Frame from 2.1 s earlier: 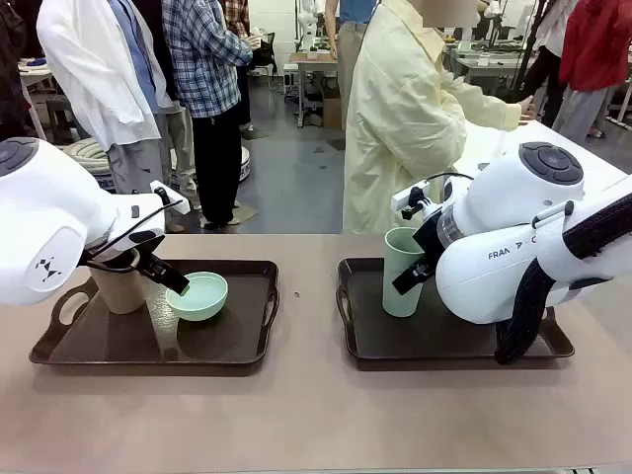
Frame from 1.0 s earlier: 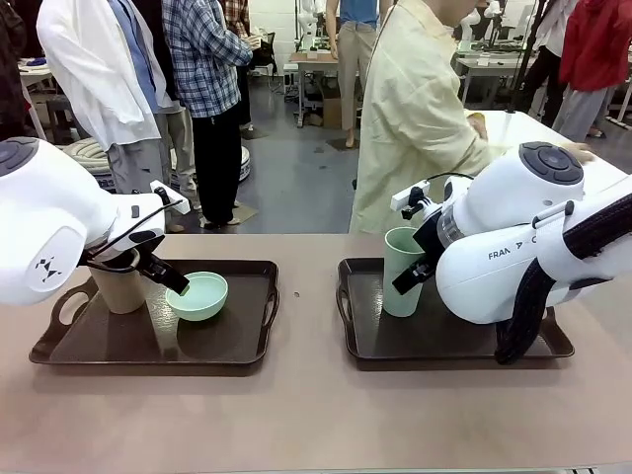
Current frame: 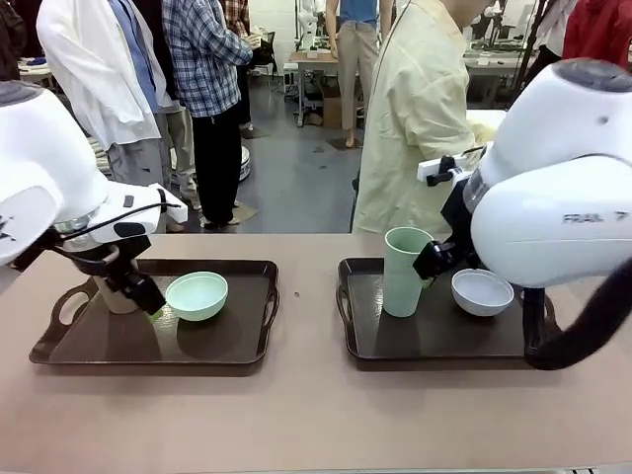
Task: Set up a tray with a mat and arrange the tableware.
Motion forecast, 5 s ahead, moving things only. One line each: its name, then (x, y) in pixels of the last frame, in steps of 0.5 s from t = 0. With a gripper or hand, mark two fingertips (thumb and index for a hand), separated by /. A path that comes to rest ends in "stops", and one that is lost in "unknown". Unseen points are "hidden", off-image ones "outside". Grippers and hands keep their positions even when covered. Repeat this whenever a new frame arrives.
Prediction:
light blue cloth mat: hidden hidden (515, 144) (520, 133) (496, 138) (479, 146) (437, 158) (355, 157) (291, 164) (240, 175) (217, 188)
hand on the left: outside outside (545, 155)/(556, 161) (538, 133)/(547, 140) (502, 136)/(511, 146) (469, 142)/(477, 150) (411, 150)/(420, 159) (325, 144)/(330, 153) (266, 147)/(270, 155) (224, 155)/(229, 161) (191, 169)/(193, 176)
hand on the right: outside outside (508, 133)/(518, 139) (507, 115)/(518, 120) (486, 118)/(497, 124) (475, 127)/(486, 134) (446, 140)/(453, 147) (377, 141)/(382, 151) (321, 150)/(322, 161) (274, 164)/(271, 176) (256, 176)/(254, 188)
robot's left gripper: (159, 316)/(125, 288) (136, 307)/(96, 289) (70, 264)/(30, 264) outside outside (11, 233)/(5, 268) stops
robot's right gripper: (470, 268)/(424, 283) (506, 281)/(454, 293) (590, 261)/(548, 252) outside outside outside outside stops

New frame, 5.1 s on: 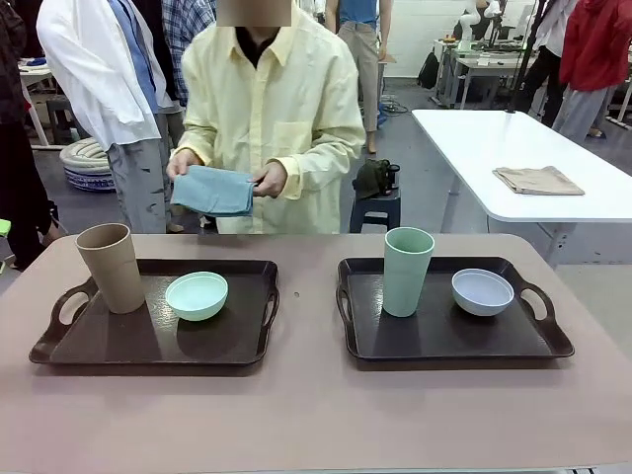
light blue cloth mat: (212, 191) (191, 194) (188, 195) (189, 199) (199, 199) (215, 192) (204, 184) (213, 178) (219, 182) stops
hand on the left: (185, 172)/(186, 179) (154, 178)/(158, 183) (148, 180)/(152, 186) (149, 182)/(153, 188) (158, 185)/(162, 191) (177, 179)/(181, 185) (165, 173)/(168, 181) (179, 186)/(183, 196) (194, 166)/(202, 180) (200, 146)/(210, 163) (201, 147)/(210, 163)
hand on the right: (253, 179)/(251, 191) (232, 178)/(233, 189) (226, 177)/(230, 189) (227, 181)/(232, 193) (232, 180)/(239, 194) (247, 171)/(254, 186) (234, 161)/(243, 176) (226, 140)/(237, 153) (221, 137)/(231, 148) (218, 140)/(228, 150) (216, 141)/(223, 151)
robot's left gripper: (11, 233)/(4, 269) (11, 233)/(4, 269) (11, 233)/(4, 269) (11, 233)/(4, 269) (11, 233)/(4, 269) outside outside (0, 217)/outside outside (19, 235)/outside (35, 243)/(8, 223)
robot's right gripper: outside outside outside outside outside outside (574, 194)/(548, 209) (431, 229)/(392, 256) (396, 228)/(347, 242) (391, 225)/(344, 243) (361, 229)/(307, 233)

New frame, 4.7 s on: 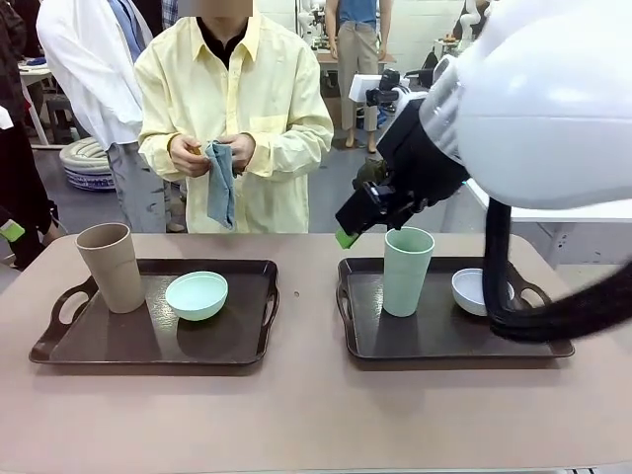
light blue cloth mat: (221, 184) (218, 186) (215, 189) (212, 184) (221, 186) (216, 183) (208, 186) (198, 186) (199, 180) (189, 157) (194, 153)
hand on the left: (199, 145)/(210, 161) (202, 148)/(210, 164) (205, 152)/(209, 168) (200, 152)/(206, 162) (213, 141)/(213, 154) (210, 143)/(209, 155) (192, 145)/(195, 157) (171, 144)/(170, 160) (142, 136)/(143, 150) (124, 101)/(134, 119) (164, 85)/(170, 99)
hand on the right: (217, 139)/(227, 149) (216, 143)/(221, 152) (214, 147)/(214, 156) (213, 138)/(214, 150) (214, 135)/(221, 150) (214, 139)/(217, 151) outside outside outside outside outside
robot's left gripper: (19, 235)/outside (35, 244)/(17, 225) (63, 242)/(73, 217) (82, 236)/(93, 214) (61, 222)/(87, 197) (51, 222)/(76, 198) (44, 243)/(65, 220) (42, 266)/(72, 245) (80, 271)/(106, 249) stops
robot's right gripper: (391, 225)/(343, 241) (329, 231)/(274, 232) (298, 242)/(244, 244) (296, 241)/(241, 242) (303, 251)/(250, 252) (293, 261)/(241, 261) (267, 268)/(216, 271) (265, 269)/(217, 271) (263, 275)/(215, 278) stops

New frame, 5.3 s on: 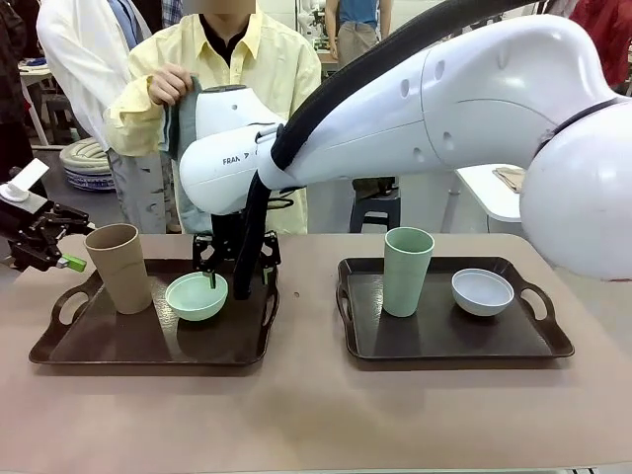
tall brown cup: (120, 269) (120, 269) (122, 268) (127, 266) (130, 265) (130, 264) (120, 255) (89, 221) (70, 202) stops
mint green bowl: (196, 295) (196, 295) (196, 295) (196, 295) (196, 295) (196, 294) (189, 275) (175, 245) (171, 234) stops
light blue cloth mat: (197, 151) (209, 159) (220, 160) (222, 170) (222, 175) (220, 177) (215, 181) (202, 173) (187, 180) (173, 202) (158, 265)
hand on the left: (189, 75)/(192, 87) (192, 103)/(196, 113) (186, 111)/(191, 120) (185, 106)/(191, 115) (190, 114)/(196, 121) (189, 115)/(195, 123) (160, 114)/(164, 125) (112, 89)/(115, 102) (77, 90)/(80, 104) (51, 120)/(53, 133) (34, 233)/(35, 245)
hand on the right: outside (226, 97)/(221, 104) (227, 96)/(227, 104) (231, 105)/(236, 114) (230, 106)/(232, 115) (237, 110)/(236, 119) outside (299, 104)/(293, 114) (287, 118)/(281, 127) (267, 141)/(260, 149) (268, 249)/(269, 266)
robot's left gripper: (87, 269)/(108, 241) (99, 281)/(120, 255) (105, 278)/(127, 253) (119, 282)/(141, 257) (140, 276)/(147, 269) (130, 280)/(146, 262) (124, 281)/(144, 259) (92, 248)/(118, 220) (60, 223)/(87, 191) (68, 228)/(95, 197) (67, 228)/(94, 197)
robot's right gripper: (263, 283)/(216, 285) (252, 287)/(206, 289) (251, 289)/(206, 291) (247, 292)/(207, 294) (232, 296)/(222, 297) (229, 296)/(224, 296) (226, 285)/(223, 285) (213, 237)/(210, 237) (221, 237)/(218, 237) (215, 235)/(212, 235) (216, 235)/(213, 235)

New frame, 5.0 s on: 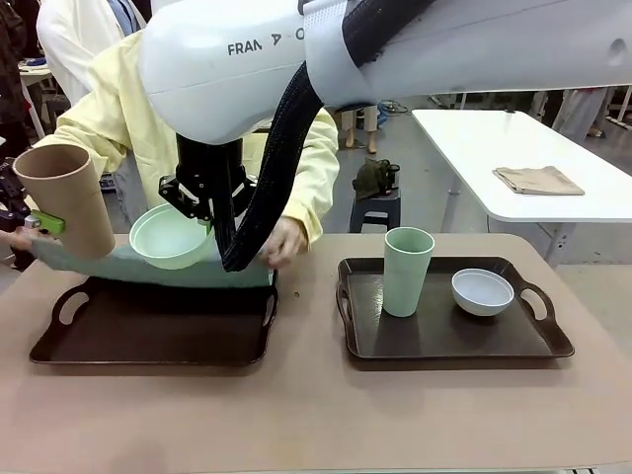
tall brown cup: (67, 200) (67, 200) (67, 200) (67, 200) (67, 200) (67, 200) (73, 210) (99, 249) (111, 259) (113, 261) (118, 268)
mint green bowl: (172, 235) (172, 235) (172, 235) (172, 235) (172, 234) (172, 234) (174, 241) (187, 275) (199, 293) (199, 296) (199, 305)
light blue cloth mat: (158, 265) (158, 288) (157, 312) (157, 331) stops
hand on the left: (34, 233)/(35, 245) (49, 243)/(51, 257) (65, 254)/(67, 270) (85, 256)/(86, 274) (120, 229)/(116, 247) (148, 207)/(139, 225) outside outside outside outside outside
hand on the right: (268, 249)/(269, 266) (270, 253)/(274, 271) (272, 258)/(279, 277) (274, 257)/(282, 276) (275, 231)/(276, 248) (275, 211)/(272, 226) outside outside outside outside (340, 225)/(345, 234)
robot's left gripper: (67, 228)/(94, 197) (67, 228)/(94, 197) (67, 228)/(94, 197) (67, 228)/(94, 197) (67, 228)/(94, 197) (67, 228)/(94, 197) (70, 233)/(97, 202) (97, 279)/(121, 249) (112, 283)/(131, 253) (113, 283)/(132, 254) (116, 290)/(136, 263)
robot's right gripper: (216, 235)/(213, 235) (216, 235)/(213, 235) (216, 235)/(213, 235) (216, 235)/(213, 235) (216, 235)/(213, 235) (216, 235)/(213, 235) (217, 238)/(214, 238) (221, 275)/(218, 275) (231, 296)/(229, 296) (230, 297)/(227, 297) (232, 305)/(229, 305)

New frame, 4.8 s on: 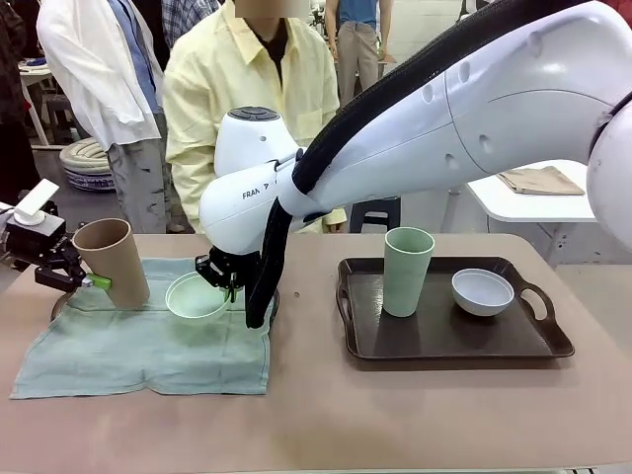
tall brown cup: (114, 263) (121, 273) (126, 277) stops
mint green bowl: (199, 297) (199, 310) stops
beige cloth mat: (538, 181) (538, 181) (538, 181) (538, 181) (538, 181) (538, 181) (541, 181) (533, 164) (511, 157) (496, 161) (483, 164)
hand on the left: outside outside outside (468, 198)/(473, 204) (505, 180)/(510, 188) (538, 178)/(551, 188) (556, 176)/(573, 189) (533, 146)/(538, 158) (500, 146)/(504, 156) (473, 153)/(479, 161) (457, 158)/(464, 167)
hand on the right: (330, 229)/(335, 238) (346, 223)/(350, 232) outside outside (473, 155)/(484, 152) (503, 159)/(513, 162) (523, 161)/(533, 167) (522, 137)/(531, 143) (504, 133)/(516, 137) (491, 135)/(505, 138) (480, 138)/(495, 141)
robot's left gripper: (113, 286)/(133, 258) (122, 296)/(143, 269) (116, 306)/(140, 275) (72, 305)/(97, 274) (65, 259)/(68, 229) (75, 214)/(57, 192) (82, 197)/(62, 179) (82, 198)/(62, 179) (82, 198)/(62, 179) (83, 198)/(63, 181) (112, 215)/(91, 211)
robot's right gripper: (230, 299)/(228, 299) (234, 312)/(227, 312) (252, 308)/(210, 309) (258, 287)/(220, 291) (293, 256)/(252, 259) (319, 218)/(274, 220) (325, 229)/(283, 229) (322, 221)/(278, 222) (322, 221)/(279, 222) (323, 221)/(279, 221) (390, 191)/(347, 180)

